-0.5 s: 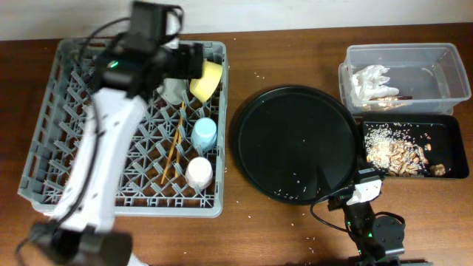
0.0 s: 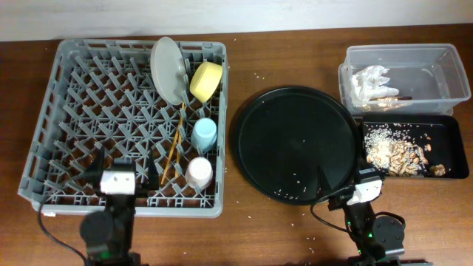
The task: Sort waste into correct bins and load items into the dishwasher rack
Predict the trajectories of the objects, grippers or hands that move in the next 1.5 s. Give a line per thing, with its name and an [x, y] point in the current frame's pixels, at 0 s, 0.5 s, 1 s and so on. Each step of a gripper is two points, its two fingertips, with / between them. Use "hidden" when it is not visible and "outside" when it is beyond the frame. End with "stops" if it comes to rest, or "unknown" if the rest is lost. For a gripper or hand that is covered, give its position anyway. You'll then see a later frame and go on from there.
robot's left gripper: [104, 147]/[149, 149] [112, 169]/[154, 170] stops

